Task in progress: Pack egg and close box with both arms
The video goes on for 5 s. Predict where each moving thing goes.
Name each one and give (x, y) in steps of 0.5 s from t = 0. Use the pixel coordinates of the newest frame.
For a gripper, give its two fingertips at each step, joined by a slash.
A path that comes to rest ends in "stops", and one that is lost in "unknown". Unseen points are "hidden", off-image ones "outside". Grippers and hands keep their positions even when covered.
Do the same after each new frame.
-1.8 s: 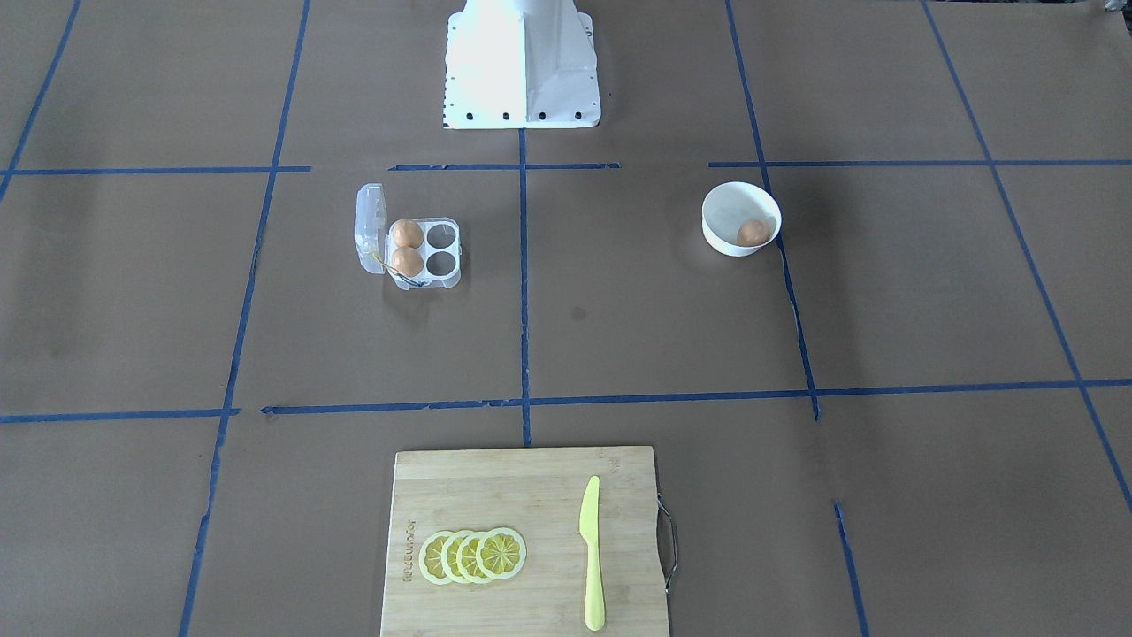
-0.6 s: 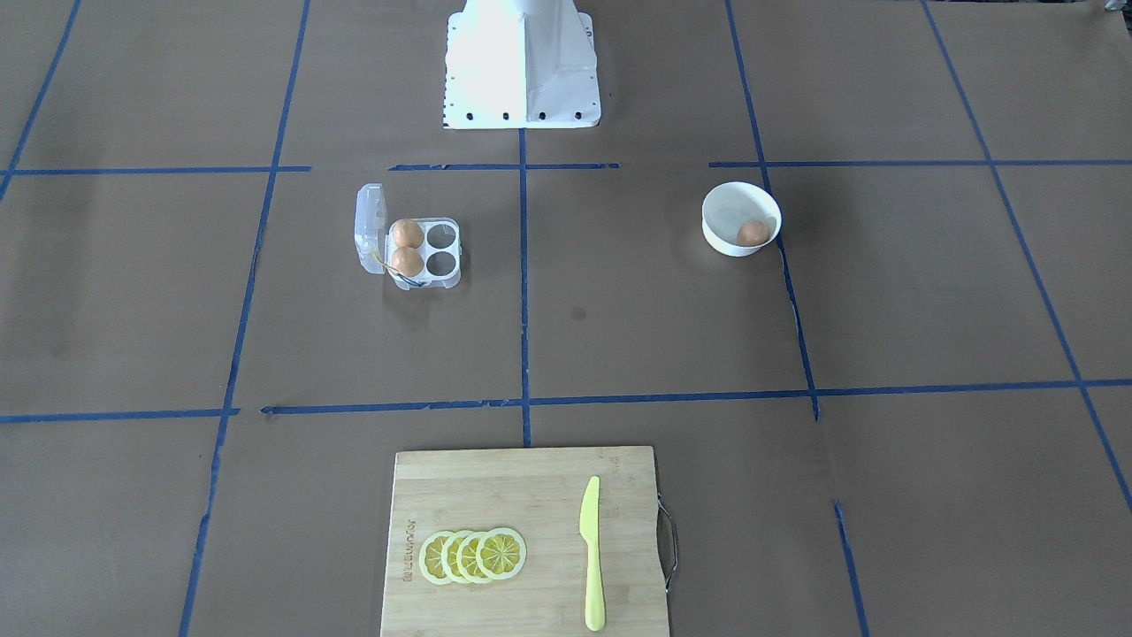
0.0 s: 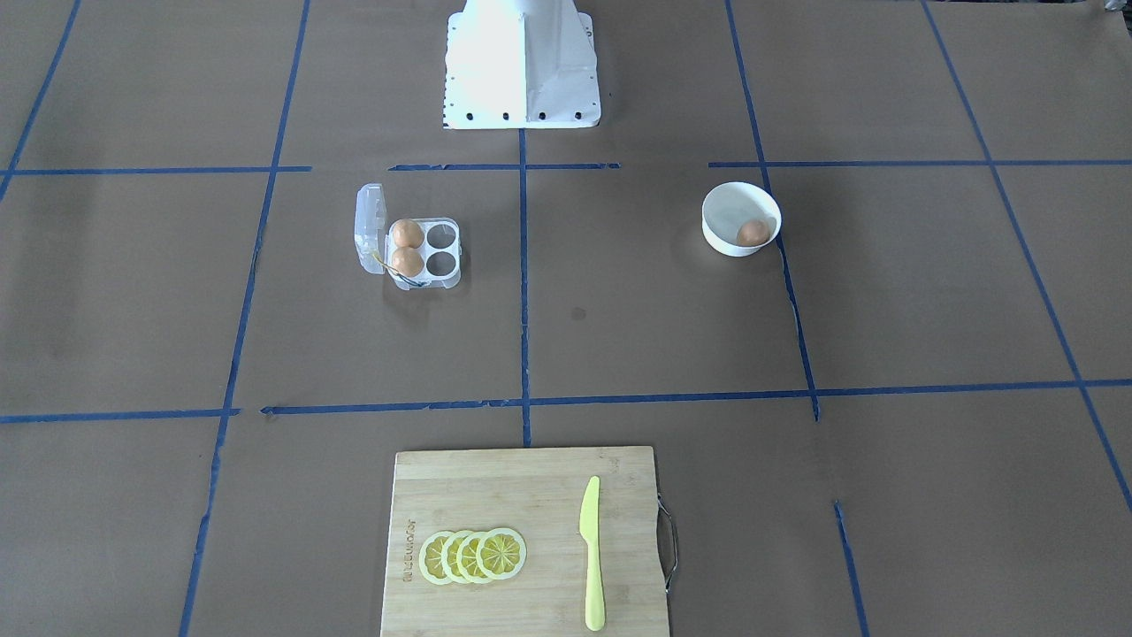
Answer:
robot's left gripper: outside outside/(1057, 287) (941, 274)/(872, 257) (831, 250)/(773, 247) (797, 246)/(748, 246) (781, 237)/(734, 237) (773, 229)/(726, 230) (769, 227)/(723, 228) stops

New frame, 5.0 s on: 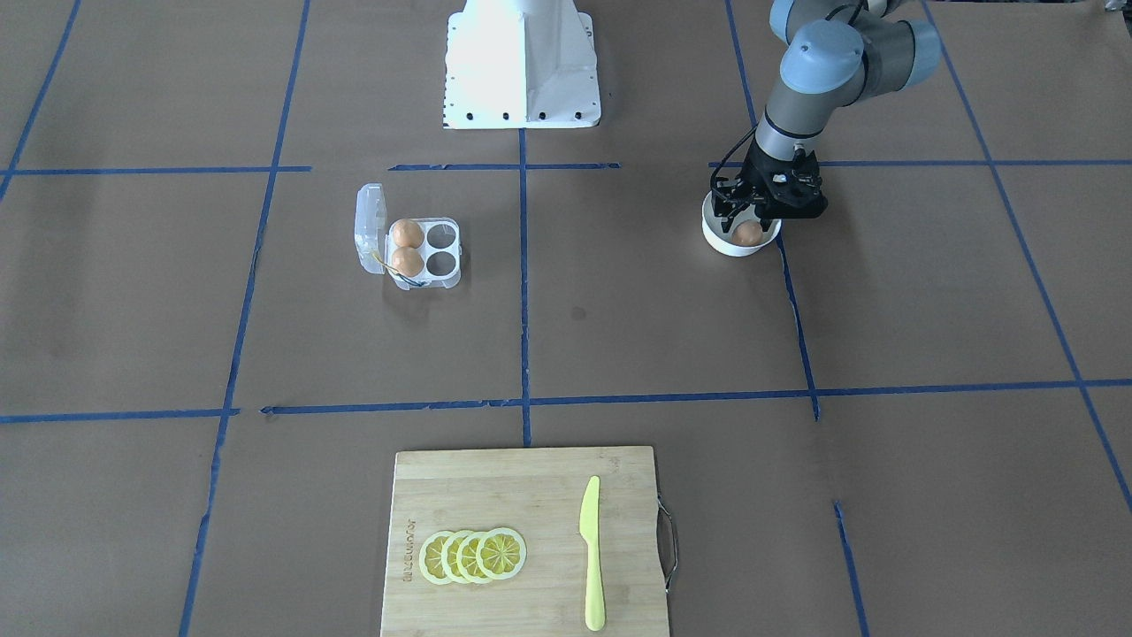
robot's left gripper: (762, 229)/(724, 230) (748, 231)/(738, 231) (750, 231)/(736, 231) (770, 228)/(718, 229) (764, 231)/(717, 232) (765, 235)/(719, 236) (762, 246)/(716, 247) (762, 251)/(720, 252) (759, 252)/(723, 253) (766, 250)/(729, 251) (780, 232)/(743, 233)

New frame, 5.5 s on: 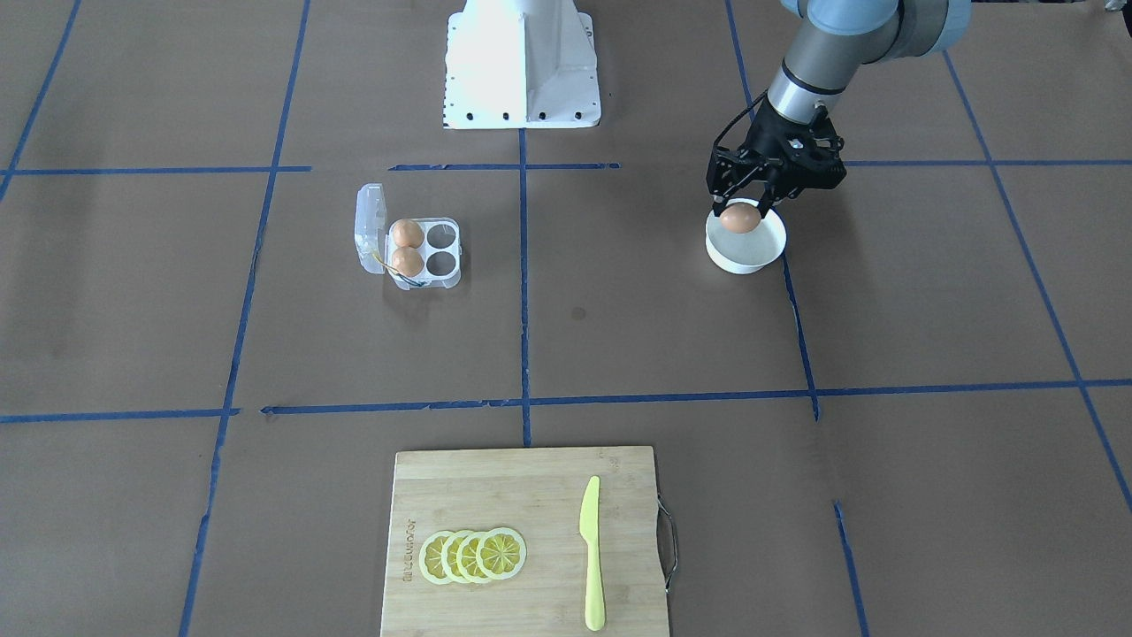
brown egg: (739, 218) (630, 218) (521, 218) (459, 221) (431, 224) (434, 227) stops
robot's left gripper: (758, 217)/(720, 215) (646, 225)/(607, 220) (535, 219)/(497, 215) (454, 212)/(416, 210) (444, 221)/(407, 219) (450, 223)/(408, 218) (457, 220)/(401, 212) (478, 225)/(419, 216) (564, 236)/(500, 230) (684, 249)/(615, 245) (820, 275)/(744, 269)
robot's right gripper: outside outside outside outside outside outside outside outside outside (108, 259)/(42, 267) (224, 255)/(178, 260)

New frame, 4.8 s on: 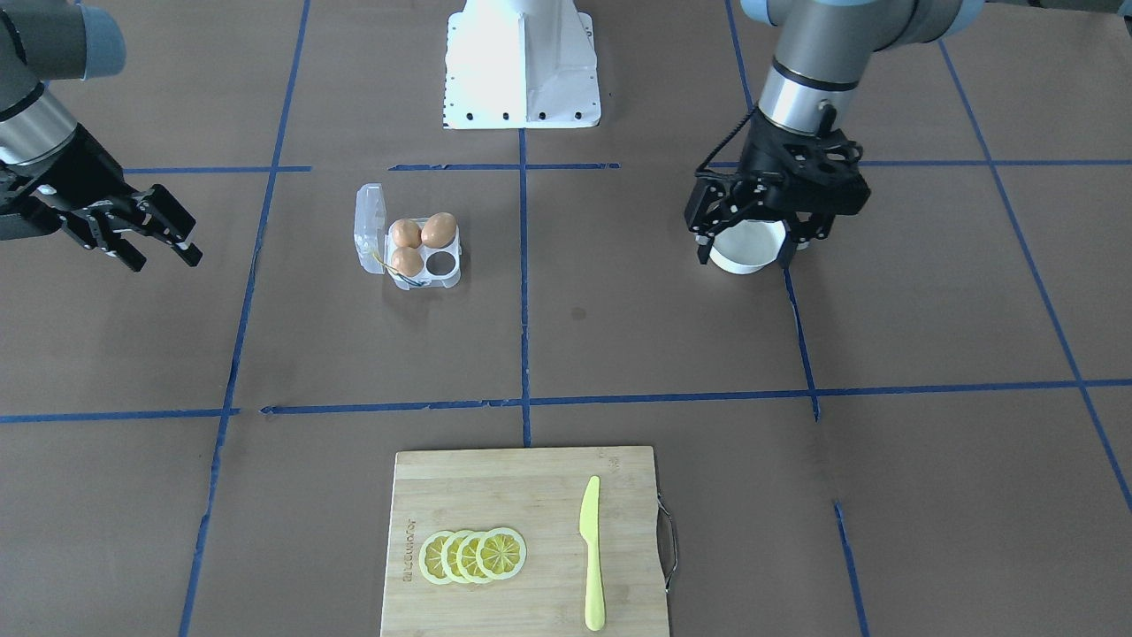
robot's left gripper: (779, 266)/(706, 261) (877, 285)/(797, 279) (987, 290)/(896, 277) (1026, 286)/(931, 272) (1027, 287)/(933, 272) (1031, 289)/(939, 276) (1063, 281)/(976, 274) outside outside outside outside
robot's right gripper: (198, 259)/(143, 264) (249, 251)/(236, 253) (321, 232)/(321, 232) (388, 224)/(388, 224) (434, 226)/(434, 226) (444, 227)/(421, 236) (369, 249)/(305, 260) (153, 278)/(68, 293) outside outside outside

